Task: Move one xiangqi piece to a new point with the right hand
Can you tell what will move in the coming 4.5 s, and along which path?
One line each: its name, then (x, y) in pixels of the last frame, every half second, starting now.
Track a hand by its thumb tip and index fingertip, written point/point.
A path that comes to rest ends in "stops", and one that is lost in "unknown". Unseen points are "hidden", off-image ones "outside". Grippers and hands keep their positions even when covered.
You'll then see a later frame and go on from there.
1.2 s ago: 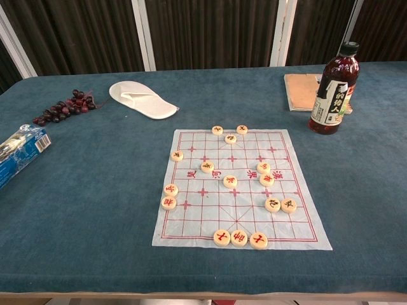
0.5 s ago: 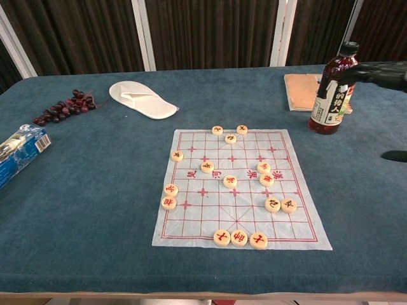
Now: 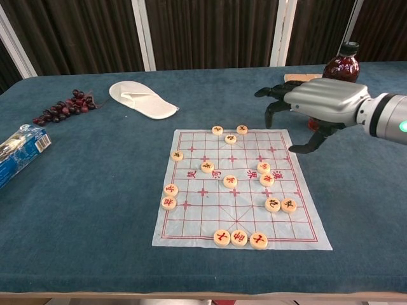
round xiangqi piece with red character: (263, 168) (263, 168) (263, 168) (263, 168) (261, 164) (250, 159) (236, 156) stops
five-fingered robot hand: (289, 149)/(268, 128) (279, 161)/(264, 146) (271, 169)/(261, 156) (268, 172)/(259, 160) (264, 170)/(257, 159) (253, 164)/(246, 154) (238, 161)/(232, 151) (239, 159)/(230, 147) (264, 145)/(244, 112) outside

